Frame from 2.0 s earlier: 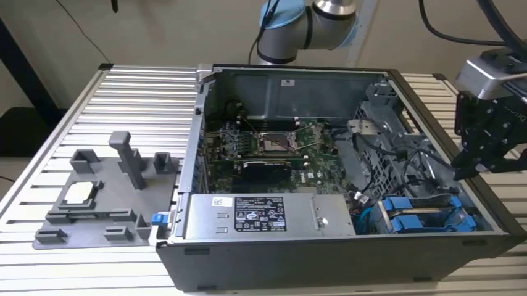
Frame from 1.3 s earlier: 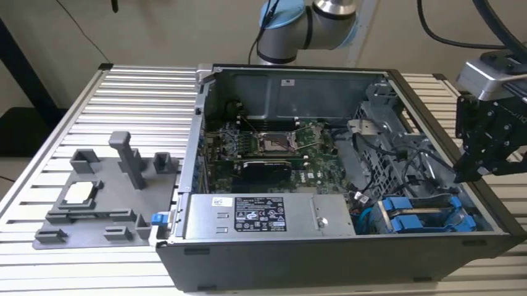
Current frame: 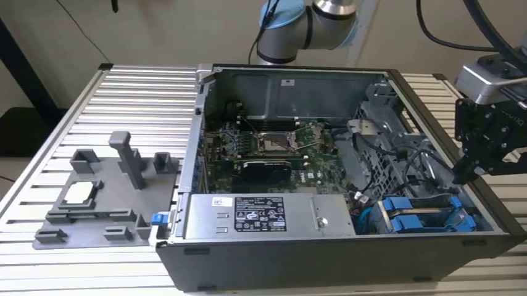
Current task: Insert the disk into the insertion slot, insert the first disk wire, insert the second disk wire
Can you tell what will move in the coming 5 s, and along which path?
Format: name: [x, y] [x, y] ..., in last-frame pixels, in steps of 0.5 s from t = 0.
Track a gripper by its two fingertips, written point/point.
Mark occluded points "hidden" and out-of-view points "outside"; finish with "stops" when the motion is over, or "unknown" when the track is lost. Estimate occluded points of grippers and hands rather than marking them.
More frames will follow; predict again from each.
thin black disk cable: [422, 157] [422, 157] [421, 157] [419, 157] [416, 158] [413, 160] [412, 161] [412, 162] stops
gripper: [463, 174]/[467, 179] [463, 174]/[467, 179] [463, 174]/[467, 179] [459, 174]/[463, 179] [448, 175]/[452, 180] [446, 175]/[450, 180] [446, 175]/[450, 180] [444, 177]/[449, 182] [446, 184]/[450, 189] [448, 190]/[452, 196] [445, 184]/[449, 190]

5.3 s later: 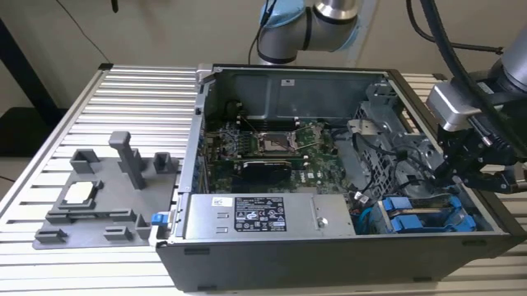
gripper: [443, 178]/[447, 183] [443, 176]/[447, 182] [442, 185]/[446, 190] [440, 187]/[444, 193] [441, 187]/[444, 193] [440, 189]/[443, 195] [438, 188]/[441, 194] [439, 190]/[442, 196] stops

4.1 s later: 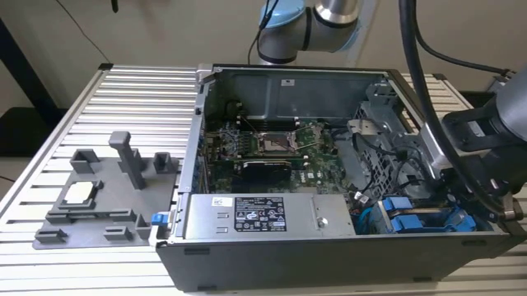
gripper: [440, 192]/[443, 198] [441, 192]/[444, 198] [441, 192]/[444, 199] [440, 193]/[443, 199] [440, 194]/[443, 200] [438, 196]/[441, 202] [438, 196]/[441, 202] [437, 194]/[442, 205] [442, 188]/[447, 199] [451, 178]/[457, 189] [460, 168]/[466, 180]

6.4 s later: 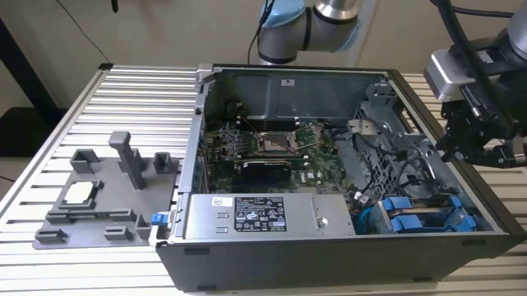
gripper: [444, 149]/[450, 159] [436, 143]/[441, 153] [422, 143]/[427, 153] [414, 145]/[418, 155] [414, 151]/[420, 161] [415, 147]/[420, 157] [413, 144]/[418, 154] [399, 142]/[404, 152] [392, 140]/[397, 149] [392, 144]/[398, 152] [392, 146]/[397, 154]

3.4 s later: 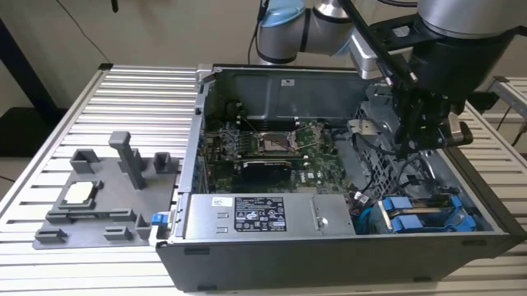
gripper: [402, 142]/[407, 152] [393, 140]/[398, 149] [392, 142]/[397, 151] [392, 146]/[398, 154] [392, 148]/[398, 156] [394, 153]/[401, 161] [393, 154]/[399, 162] [394, 155]/[400, 162] stops

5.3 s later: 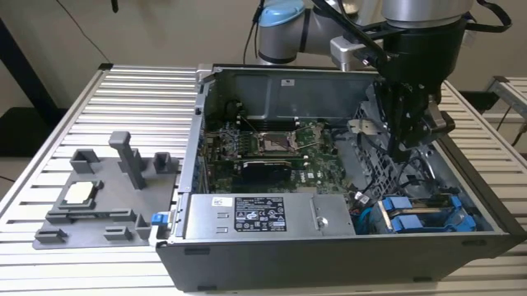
black disk power cable: [395, 154] [397, 157] [399, 161] [403, 167] [406, 170] [407, 172] [407, 172] [406, 171] [404, 168] [401, 163] [400, 162]
gripper: [396, 157]/[399, 160] [397, 157]/[399, 160] [400, 161]/[403, 164] [407, 170]/[410, 174] [412, 178]/[415, 181] [412, 178]/[415, 181] [412, 178]/[415, 181] [412, 178]/[415, 181] [408, 172]/[411, 176] [405, 166]/[407, 170] [403, 161]/[405, 165]

